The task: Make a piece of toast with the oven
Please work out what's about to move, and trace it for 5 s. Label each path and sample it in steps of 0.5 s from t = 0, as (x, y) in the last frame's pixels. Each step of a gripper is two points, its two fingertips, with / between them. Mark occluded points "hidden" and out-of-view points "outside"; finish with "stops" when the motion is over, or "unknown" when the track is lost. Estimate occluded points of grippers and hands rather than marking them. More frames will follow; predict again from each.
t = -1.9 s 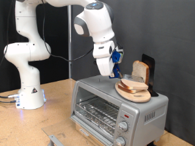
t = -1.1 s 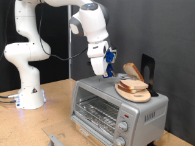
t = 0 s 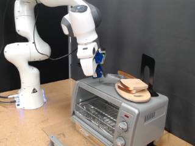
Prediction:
white bread slice: (129, 77) hidden (129, 81) (129, 81) (129, 81) (129, 81) (129, 81) (129, 81) (130, 81) (130, 81) (131, 81)
metal spatula with black handle and blue grip block: (100, 72) (94, 73) (92, 72) (90, 72) (88, 72) (87, 74) (90, 74) (90, 73) (92, 72) (95, 70) (97, 70)
gripper: (96, 75)/(97, 71) (90, 76)/(92, 71) (88, 75)/(89, 70) (87, 72)/(90, 67) (78, 73)/(82, 69) (80, 76)/(84, 72) (83, 77)/(86, 72) (83, 76)/(85, 71) (86, 75)/(89, 70) (90, 73)/(92, 68) (91, 73)/(93, 68)

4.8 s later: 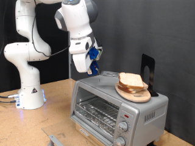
white bread slice: (131, 81) (131, 81) (131, 82) (131, 82) (131, 83) (134, 84) (145, 88) hidden hidden (134, 81) (134, 81)
metal spatula with black handle and blue grip block: (97, 69) (97, 71) (98, 73) (98, 73) (100, 75) (105, 77) (111, 77) (115, 77) (113, 75) (107, 70) (99, 63)
gripper: (91, 72)/(93, 68) (91, 74)/(94, 70) (92, 76)/(94, 72) (92, 76)/(94, 72) (94, 78)/(96, 74) (98, 80)/(101, 76) (106, 80)/(109, 77) (111, 81)/(113, 78) (108, 78)/(110, 73) (103, 75)/(103, 70) (96, 67)/(96, 63)

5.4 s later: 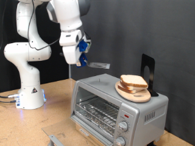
metal spatula with black handle and blue grip block: (85, 61) (84, 65) (83, 70) (86, 74) (92, 76) (98, 75) (99, 73) (98, 72) (97, 73) (96, 73) (95, 72)
gripper: (80, 64)/(82, 60) (77, 67)/(79, 63) (76, 73)/(79, 70) (79, 77)/(82, 74) (87, 80)/(90, 77) (93, 79)/(95, 75) (94, 76)/(95, 73) (93, 75)/(95, 72) (92, 76)/(94, 72) (91, 77)/(93, 73) (90, 77)/(92, 73)

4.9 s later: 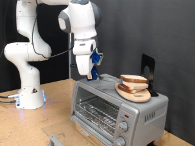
metal spatula with black handle and blue grip block: (95, 74) (94, 65) (88, 57) (94, 61) (101, 66) (105, 70) stops
gripper: (90, 77)/(92, 73) (89, 70)/(90, 65) (85, 61)/(85, 56) (90, 65)/(91, 60) (97, 70)/(98, 65) (101, 74)/(102, 69) (102, 76)/(103, 70) (100, 74)/(100, 70) stops

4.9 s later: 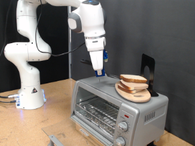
white bread slice: (133, 78) (133, 78) (133, 78) (134, 78) (134, 79) (134, 80) (135, 81) (135, 79) (135, 77) (129, 69) (120, 69)
metal spatula with black handle and blue grip block: (104, 70) (105, 69) (106, 68) (106, 68) (104, 69) (105, 72) (108, 74) (113, 74) (116, 72) (109, 65) (99, 65)
gripper: (99, 74)/(99, 70) (101, 73)/(101, 70) (103, 71)/(103, 68) (102, 71)/(102, 68) (100, 72)/(100, 69) (100, 75)/(101, 72) (103, 77)/(104, 75) (110, 79)/(110, 76) (113, 75)/(112, 73) (106, 68)/(106, 66) (95, 66)/(96, 63)

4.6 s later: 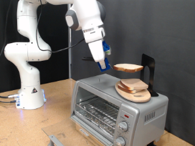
white bread slice: (128, 68) (118, 69) (107, 70) (96, 71) (85, 73) (75, 78) (73, 94) (75, 104) (84, 106) (94, 107) (102, 103)
metal spatula with black handle and blue grip block: (108, 64) (97, 65) (86, 66) (75, 67) (64, 70) (55, 74) (52, 89) (55, 98) (64, 101) (73, 104) (83, 101)
gripper: (104, 68)/(104, 65) (95, 66)/(96, 63) (89, 68)/(90, 65) (68, 71)/(71, 68) (53, 68)/(56, 65) (49, 80)/(52, 77) (45, 99)/(49, 94) (48, 102)/(51, 97) (58, 107)/(59, 102) (70, 108)/(70, 102) (80, 104)/(78, 99)

